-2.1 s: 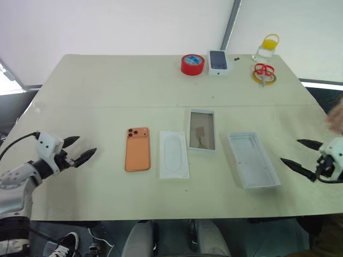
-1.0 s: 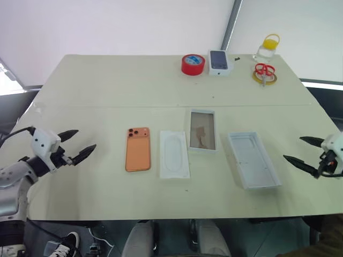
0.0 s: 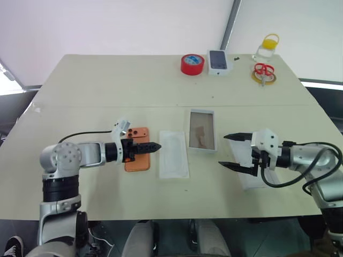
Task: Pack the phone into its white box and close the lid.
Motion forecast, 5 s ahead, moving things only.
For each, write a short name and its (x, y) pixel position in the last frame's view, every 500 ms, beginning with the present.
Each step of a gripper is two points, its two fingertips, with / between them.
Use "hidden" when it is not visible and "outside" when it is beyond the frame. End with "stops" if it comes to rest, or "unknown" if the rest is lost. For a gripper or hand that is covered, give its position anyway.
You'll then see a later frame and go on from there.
white insert tray: (174, 155) (174, 155) (175, 155) (170, 148) (160, 136) (166, 130) (181, 130) (184, 135) (189, 141) stops
white box base with brown interior: (203, 131) (203, 131) (203, 131) (202, 131) (202, 131) (196, 138) (190, 146) stops
left gripper: (161, 146)/(160, 148) (173, 144)/(170, 146) (172, 147)/(169, 148) (163, 142)/(162, 143) (152, 131)/(152, 132) (158, 125)/(158, 126) (172, 125)/(171, 126) (175, 130)/(175, 130) (179, 136)/(179, 136) (184, 133)/(182, 136) (178, 121)/(174, 126)
right gripper: (223, 137)/(218, 162) (222, 135)/(215, 159) (222, 133)/(215, 157) (214, 136)/(209, 156) (199, 143)/(198, 156) (196, 155)/(194, 162) (192, 155)/(190, 177) (207, 148)/(205, 167) (219, 141)/(215, 159) (221, 134)/(215, 152) (211, 128)/(206, 139)

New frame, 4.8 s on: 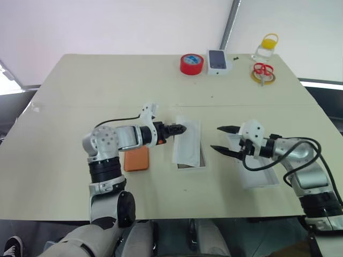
white insert tray: (187, 141) (186, 142) (188, 143) (189, 146) (188, 148) (190, 148) (190, 148) (190, 148) (187, 148) (182, 148) (180, 148)
white box base with brown interior: (189, 146) (189, 146) (189, 146) (189, 147) (188, 149) (190, 149) (190, 149) (190, 149) (187, 149) (182, 149) (180, 149)
left gripper: (186, 128)/(182, 132) (166, 111)/(162, 117) (140, 118)/(148, 130) (132, 122)/(144, 137) (135, 121)/(147, 135) (137, 120)/(149, 134) (137, 120)/(150, 134) (137, 120)/(150, 134) (135, 121)/(148, 135) (132, 126)/(142, 138) (120, 143)/(116, 148)
right gripper: (217, 128)/(210, 146) (202, 128)/(202, 130) (193, 151)/(193, 152) (189, 157)/(189, 158) (183, 147)/(183, 148) (188, 148)/(188, 149) (191, 142)/(191, 143) (208, 151)/(208, 152) (204, 161)/(204, 162) (191, 154)/(191, 155) (150, 127)/(150, 128)

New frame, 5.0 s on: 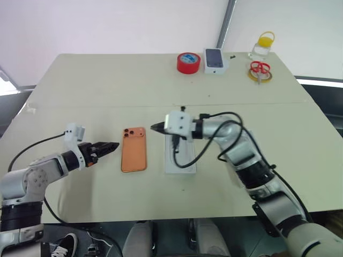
orange phone: (134, 149) (136, 149) (137, 148) (137, 147) (136, 148) (134, 143) (128, 133) (148, 131) (156, 130) (153, 129) (159, 128)
left gripper: (120, 143)/(116, 148) (128, 142)/(123, 148) (136, 141)/(129, 147) (145, 143)/(137, 149) (141, 147)/(138, 149) (137, 142)/(136, 144) (132, 131)/(130, 133) (151, 131)/(149, 133) (159, 129)/(158, 131) (157, 128)/(156, 131) (163, 127)/(161, 129)
right gripper: (150, 127)/(150, 128) (150, 134)/(150, 135) (149, 142)/(149, 143) (148, 145)/(148, 146) (148, 146)/(148, 147) (149, 141)/(149, 142) (154, 128)/(154, 129) (180, 129)/(175, 150) (183, 153)/(181, 176) (182, 168)/(182, 178) (186, 165)/(186, 176)

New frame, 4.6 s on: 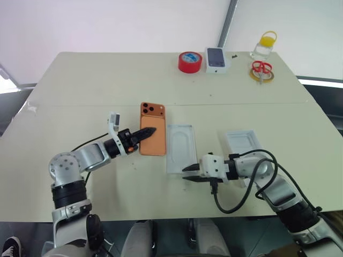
orange phone: (153, 129) (161, 127) (168, 126) (177, 125) (191, 127) (193, 135) (199, 139) (199, 140) (198, 140) (200, 140) (206, 142)
white insert tray: (182, 148) (187, 145) (193, 143) (197, 140) (197, 140) (197, 140) (197, 140) (198, 140) (198, 141) (200, 141) (206, 142)
white box base with brown interior: (182, 149) (187, 147) (193, 144) (197, 141) (197, 141) (197, 141) (197, 141) (198, 141) (199, 142) (201, 142) (207, 143)
left gripper: (156, 128)/(155, 131) (164, 127)/(163, 129) (172, 125)/(170, 127) (180, 124)/(178, 126) (195, 126)/(193, 128) (198, 133)/(196, 134) (202, 136)/(198, 139) (193, 132)/(188, 134) (178, 129)/(175, 131) (177, 138)/(176, 139) (191, 143)/(190, 144)
right gripper: (182, 170)/(182, 178) (187, 163)/(187, 175) (193, 156)/(192, 172) (199, 148)/(197, 171) (220, 132)/(215, 151) (225, 130)/(219, 148) (224, 129)/(217, 147) (221, 128)/(214, 146) (217, 131)/(213, 142) (214, 136)/(214, 137) (220, 141)/(220, 142)

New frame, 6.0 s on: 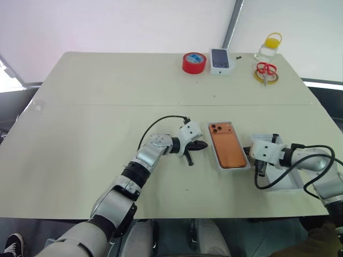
white box lid with orange phone picture: (277, 163) (284, 163) (293, 164) (295, 165) (294, 164) (295, 164) (271, 145) (242, 122) (212, 99) (201, 129) (202, 144)
left gripper: (208, 145)/(207, 146) (192, 137)/(193, 142) (171, 127)/(176, 137) (156, 132)/(160, 155) (151, 134)/(154, 156) (153, 134)/(158, 156) (155, 133)/(159, 150) (158, 131)/(161, 142) (161, 130)/(162, 134) (180, 132)/(180, 134) (190, 134)/(190, 135)
right gripper: (243, 148)/(243, 149) (252, 144)/(250, 149) (264, 138)/(258, 149) (265, 154)/(265, 157) (263, 170)/(269, 172) (274, 168)/(275, 170) (255, 150)/(257, 151) (229, 127)/(231, 129) (204, 105)/(205, 107) (194, 130)/(196, 132) (198, 137)/(200, 139)

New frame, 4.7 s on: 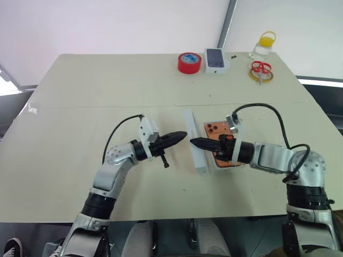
white box base with brown interior: (224, 146) (225, 146) (227, 146) (227, 146) (227, 146) (228, 146) (230, 147) (232, 147) stops
white box lid with orange phone picture: (196, 141) (206, 145) (216, 148) (222, 149) (223, 149) (227, 146) (229, 144) (232, 145) stops
left gripper: (187, 133)/(187, 134) (192, 135)/(192, 136) (197, 138)/(197, 139) (199, 142)/(199, 143) (201, 143)/(201, 145) (205, 139)/(205, 140) (208, 137)/(208, 138) (212, 135)/(212, 136) (215, 127)/(215, 128) (218, 120)/(218, 121) (219, 122)/(219, 123)
right gripper: (190, 140)/(192, 142) (206, 135)/(208, 137) (225, 131)/(226, 132) (236, 129)/(236, 130) (236, 132)/(236, 134) (235, 133)/(235, 134) (237, 133)/(237, 134) (240, 134)/(240, 135) (241, 130)/(241, 131) (241, 125)/(241, 126) (237, 134)/(237, 135)

